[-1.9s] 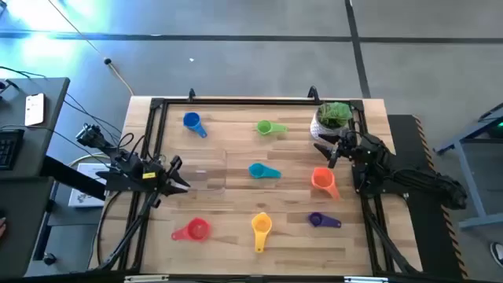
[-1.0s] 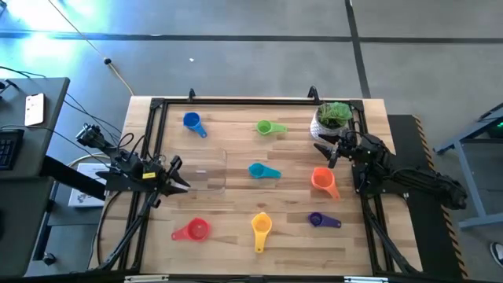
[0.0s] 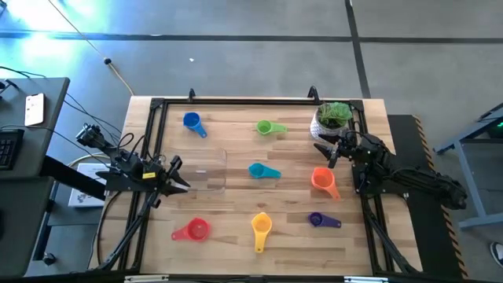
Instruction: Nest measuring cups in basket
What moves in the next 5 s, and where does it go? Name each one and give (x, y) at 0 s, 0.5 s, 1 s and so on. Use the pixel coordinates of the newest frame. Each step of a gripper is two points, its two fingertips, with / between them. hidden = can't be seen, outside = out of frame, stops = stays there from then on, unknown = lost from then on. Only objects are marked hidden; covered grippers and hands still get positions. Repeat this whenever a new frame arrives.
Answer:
robot's left gripper: (190, 188)/(188, 192) (190, 187)/(188, 191) (191, 185)/(189, 189) (191, 177)/(189, 181) (186, 168)/(184, 171) (188, 168)/(186, 171) (191, 165)/(190, 169) (191, 165)/(190, 168) (191, 163)/(190, 166) stops
robot's right gripper: (314, 144)/(318, 136) (314, 144)/(318, 136) (314, 144)/(318, 136) (314, 144)/(318, 136) (316, 138)/(318, 132) (338, 119)/(338, 111) (348, 109)/(348, 98) (326, 110)/(325, 99) (311, 134)/(312, 129) (316, 161)/(323, 156) (313, 179)/(322, 172)

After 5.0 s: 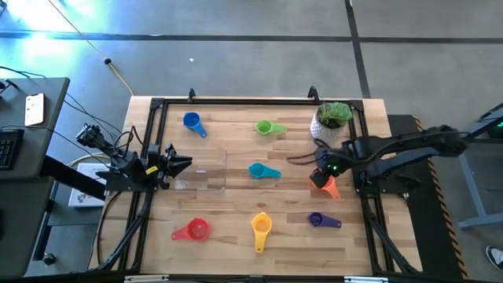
orange measuring cup: (325, 182) (325, 182) (323, 182) (313, 183) (305, 184) (301, 187) (296, 191) (294, 192) stops
robot's left gripper: (192, 160)/(192, 163) (192, 160)/(192, 163) (192, 160)/(192, 163) (192, 159)/(192, 162) (192, 158)/(192, 160) (192, 158)/(192, 160) (192, 158)/(192, 160) (192, 158)/(192, 160) (193, 157)/(192, 161) (190, 155)/(188, 159) (180, 150)/(178, 155)
robot's right gripper: (313, 179)/(322, 172) (315, 192)/(323, 183) (316, 192)/(320, 188) (313, 191)/(313, 190) (289, 187)/(289, 187) (289, 198)/(289, 198) (289, 201)/(289, 201) (289, 203)/(289, 200) (284, 202)/(285, 199) (272, 189)/(274, 186) (261, 176)/(263, 173)

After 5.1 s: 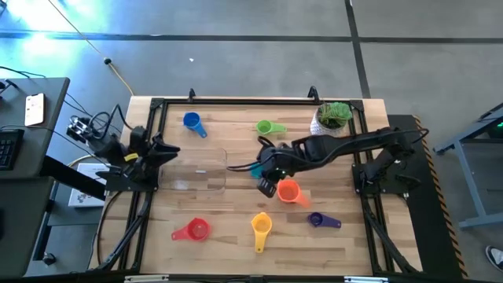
red measuring cup: (193, 230) (193, 230) (193, 230) (193, 230) (193, 230) (193, 230) (194, 231) (207, 226) (234, 204) (234, 211) (234, 215)
robot's left gripper: (181, 151)/(179, 155) (190, 186)/(190, 191) (190, 206)/(192, 211) (188, 214)/(191, 219) (190, 218)/(193, 222) (192, 220)/(195, 225) (195, 224)/(195, 224) (208, 218)/(208, 218) (232, 196)/(232, 196) (231, 205)/(231, 205) (232, 207)/(232, 207)
robot's right gripper: (260, 175)/(262, 172) (260, 175)/(261, 172) (262, 178)/(264, 174) (262, 178)/(264, 174) (263, 177)/(264, 174) (264, 177)/(265, 173) (264, 177)/(266, 173) (264, 176)/(266, 173) (273, 174)/(275, 171) (275, 168)/(277, 165) (276, 168)/(278, 164)

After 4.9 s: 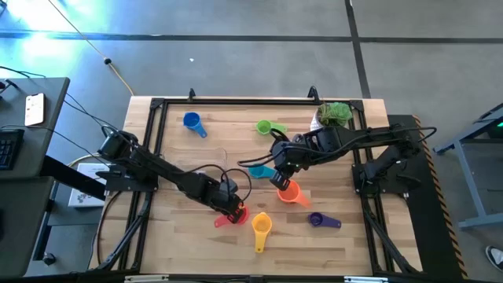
robot's left gripper: (232, 207)/(232, 207) (232, 207)/(232, 207) (231, 206)/(233, 208) (231, 204)/(234, 207) (228, 194)/(229, 197) (213, 181)/(213, 185) (204, 177)/(203, 181) stops
robot's right gripper: (276, 168)/(278, 164) (276, 168)/(278, 164) (276, 168)/(278, 164) (276, 173)/(279, 170) (278, 189)/(281, 186) (252, 194)/(258, 191) (243, 203)/(249, 201) (244, 209)/(251, 207) (247, 212)/(254, 210) (250, 210)/(254, 209) (248, 207)/(248, 207)

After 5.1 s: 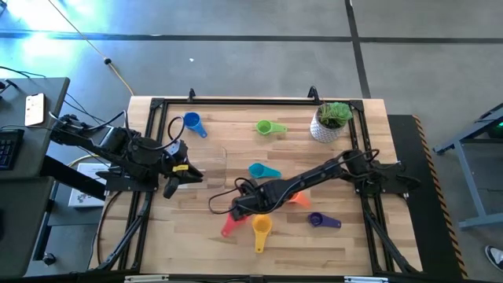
red measuring cup: (237, 218) (248, 213) (275, 197) (293, 182) (299, 186) (297, 190) (294, 193) stops
robot's left gripper: (202, 176)/(202, 180) (201, 177)/(201, 180) (203, 171)/(203, 174) (203, 169)/(204, 172) (204, 159)/(206, 161) (205, 155)/(206, 157) (205, 156)/(207, 157) (205, 157)/(207, 159) (205, 155)/(207, 157) (201, 129)/(204, 131) (186, 102)/(192, 102)
robot's right gripper: (247, 207)/(247, 207) (254, 198)/(254, 198) (274, 179)/(274, 179) (290, 166)/(290, 166) (296, 174)/(296, 174) (286, 181)/(286, 181) (285, 180)/(284, 180) (285, 182)/(284, 180) (280, 179)/(279, 175) (267, 163)/(267, 159) (264, 146)/(264, 142)

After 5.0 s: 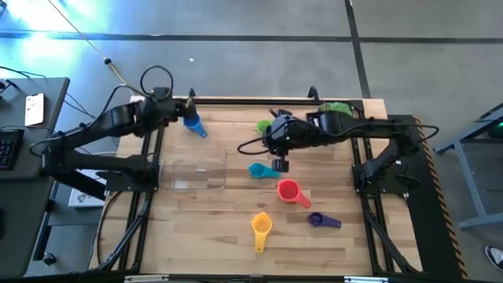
blue measuring cup: (194, 123) (194, 123) (194, 123) (194, 123) (194, 123) (195, 123) (198, 123) (202, 129) (204, 164) (206, 198) (213, 221)
robot's left gripper: (186, 102)/(192, 102) (181, 98)/(188, 99) (184, 106)/(190, 107) (184, 112)/(190, 113) (181, 117)/(187, 118) (183, 120)/(186, 121) (188, 120)/(188, 120) (194, 121)/(194, 121) (196, 151)/(196, 151) (197, 185)/(197, 185) (208, 208)/(208, 208)
robot's right gripper: (264, 146)/(264, 142) (264, 136)/(265, 133) (265, 133)/(266, 129) (264, 133)/(266, 129) (264, 133)/(266, 129) (264, 133)/(266, 130) (264, 133)/(266, 130) (264, 135)/(265, 132) (264, 135)/(265, 131) (268, 140)/(269, 137) (268, 140)/(270, 137)

